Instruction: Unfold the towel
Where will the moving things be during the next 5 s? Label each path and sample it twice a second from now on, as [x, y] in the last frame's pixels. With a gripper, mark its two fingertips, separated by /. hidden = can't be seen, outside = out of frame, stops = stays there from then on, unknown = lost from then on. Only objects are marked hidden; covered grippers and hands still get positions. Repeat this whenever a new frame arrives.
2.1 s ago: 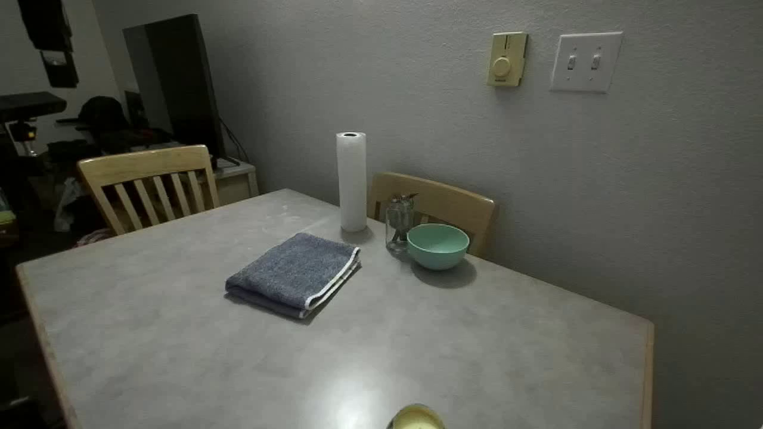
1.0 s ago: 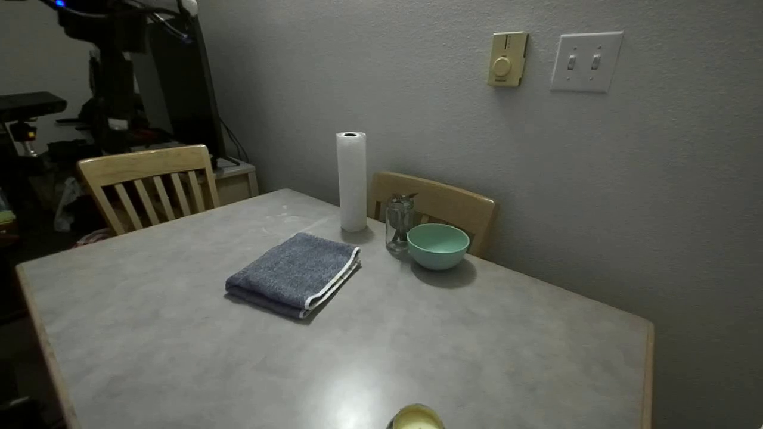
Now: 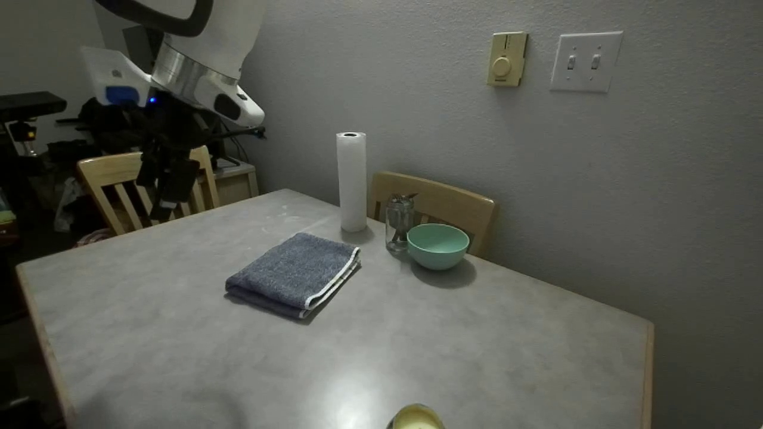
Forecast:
gripper: [162, 218]/[147, 187] [190, 247]/[186, 210] [223, 261]/[222, 223] [235, 270]/[235, 231] [262, 298]/[262, 261] [282, 313]/[282, 275] [289, 314]/[286, 276] [292, 315]/[282, 277] [305, 315]/[286, 278] [309, 306]/[288, 270] [306, 307]/[288, 269]

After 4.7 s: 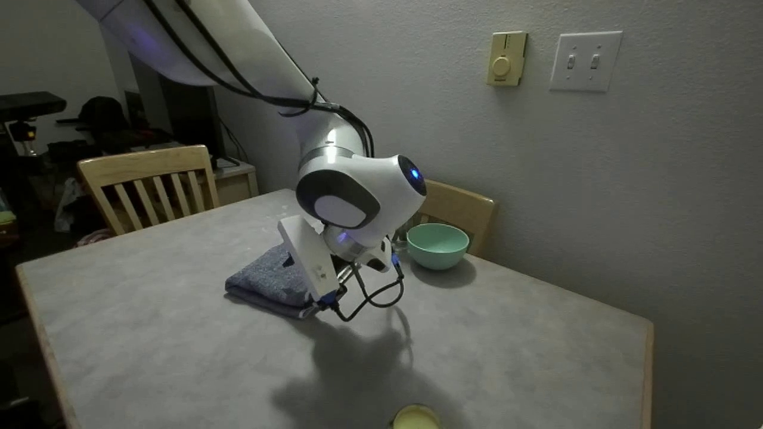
blue striped towel: [294, 273] [293, 273] [292, 272] [292, 271] [292, 271] [287, 272] [283, 273] [281, 270] [280, 263] [271, 265] [261, 267]
gripper: [307, 306]/[288, 269] [305, 306]/[290, 272] [301, 295]/[295, 281] [301, 286]/[300, 282] [297, 267]/[295, 264] [277, 257]/[275, 254] [264, 257]/[261, 255] [262, 250]/[260, 248] [249, 234]/[246, 233] [220, 246]/[218, 244] [204, 255]/[200, 254]

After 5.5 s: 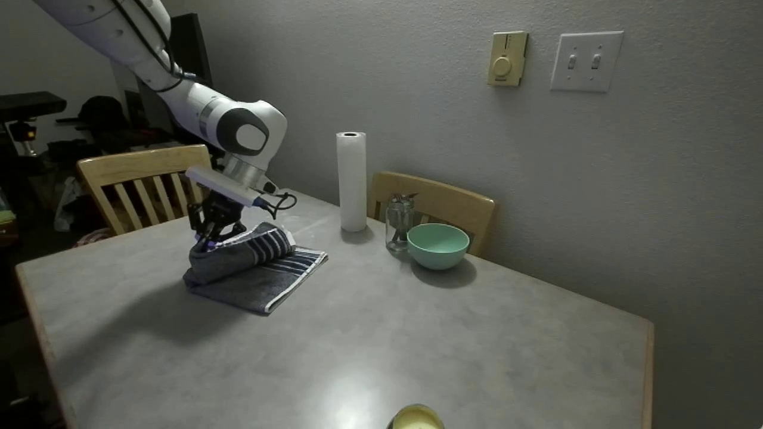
blue striped towel: [253, 268] [247, 267] [242, 265] [237, 264] [225, 269] [215, 275] stops
gripper: [203, 253]/[199, 251] [197, 239]/[193, 238] [184, 234]/[180, 233] [168, 233]/[164, 232] [141, 236]/[136, 235] [147, 240]/[119, 230] [187, 242]/[142, 228] [264, 253]/[222, 244] [294, 261]/[256, 249] [289, 263]/[264, 252] [282, 265]/[277, 262]

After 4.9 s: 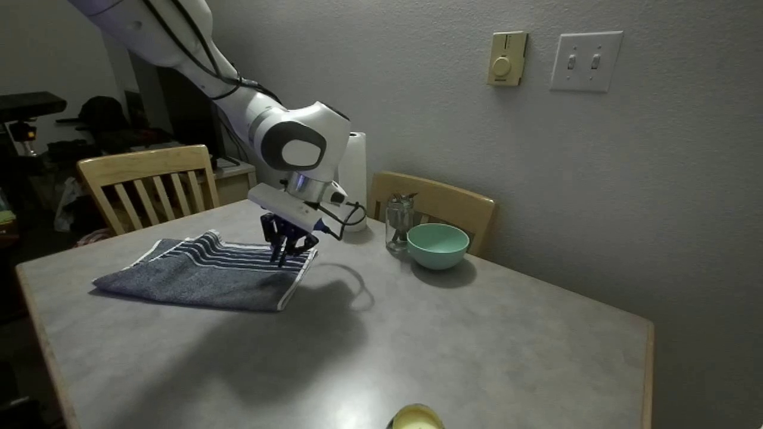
blue striped towel: [212, 275] [212, 275] [213, 275] [227, 277] [265, 282] [302, 287] [315, 288] stops
gripper: [282, 265]/[275, 261] [285, 268]/[285, 268] [286, 273]/[285, 273] [311, 278]/[310, 278] [365, 294]/[364, 294] [384, 308]/[383, 304] [377, 305]/[373, 287] [363, 290]/[354, 269] [344, 279]/[334, 261] [332, 266]/[319, 252] [327, 255]/[311, 244]

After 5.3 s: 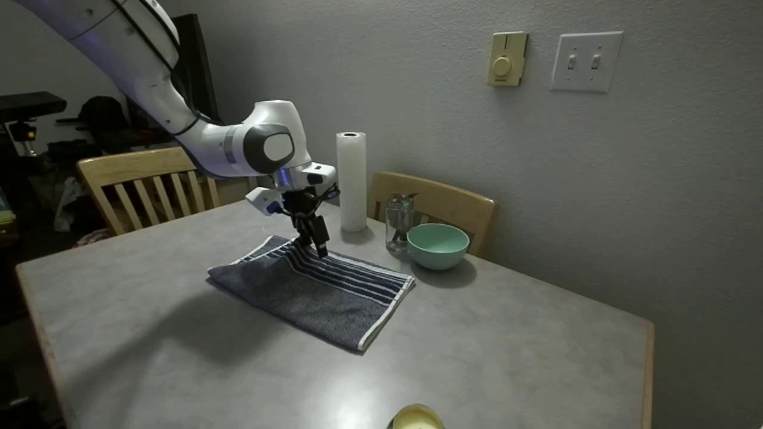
gripper: [323, 254]/[307, 244] [309, 244]/[291, 235] [296, 252]/[276, 244] [295, 263]/[274, 255] [294, 265]/[273, 257] [294, 265]/[273, 257] [292, 263]/[271, 256] [296, 251]/[277, 248] [288, 242]/[270, 240] [281, 250]/[263, 247] [283, 252]/[265, 250]

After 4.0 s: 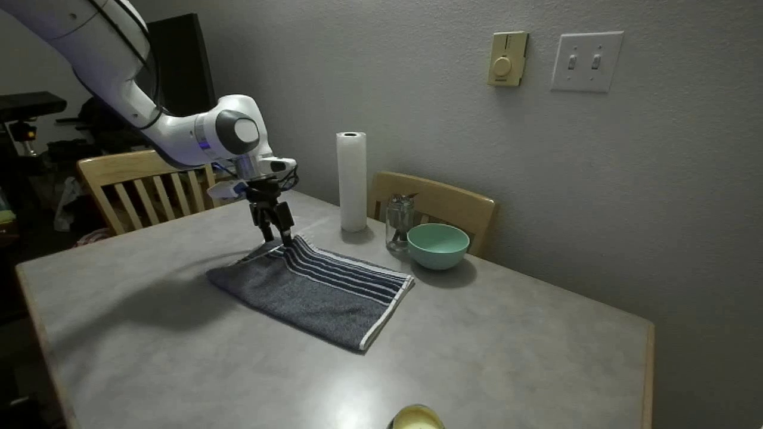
gripper: [288, 242]/[270, 240] [281, 250]/[263, 247] [283, 252]/[265, 250] [286, 250]/[268, 250] [288, 249]/[269, 249] [289, 250]/[271, 250] [289, 251]/[271, 252] [285, 252]/[275, 252] [280, 252]/[279, 252] [271, 253]/[271, 253] [262, 251]/[262, 251]

